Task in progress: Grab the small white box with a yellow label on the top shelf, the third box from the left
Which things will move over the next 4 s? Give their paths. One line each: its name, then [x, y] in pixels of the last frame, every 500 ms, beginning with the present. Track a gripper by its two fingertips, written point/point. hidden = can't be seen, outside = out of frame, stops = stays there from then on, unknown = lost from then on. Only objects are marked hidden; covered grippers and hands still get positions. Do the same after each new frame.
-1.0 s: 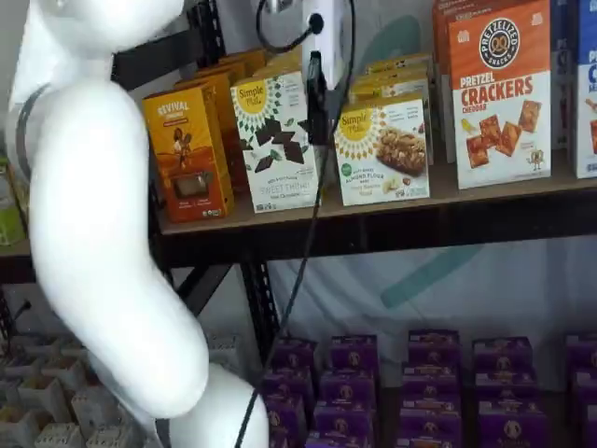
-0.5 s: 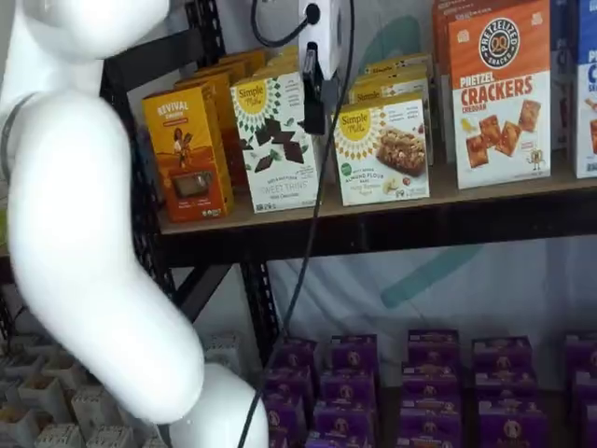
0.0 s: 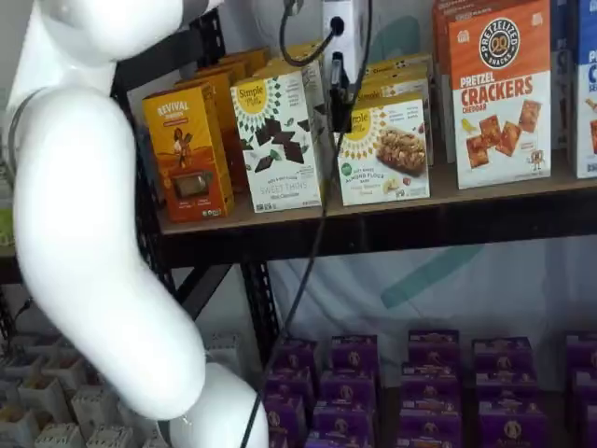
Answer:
small white box with yellow label: [382, 150] [382, 150] [382, 150] [382, 150] [382, 150] [381, 150] [380, 150] [379, 150] [368, 148]
gripper: [344, 130]/[353, 93] [365, 132]/[371, 100] [370, 137]/[377, 114] [367, 148]/[374, 126] [368, 149]/[373, 131] [368, 149]/[373, 134] [369, 148]/[373, 136] [369, 147]/[372, 137] [356, 142]/[360, 132]

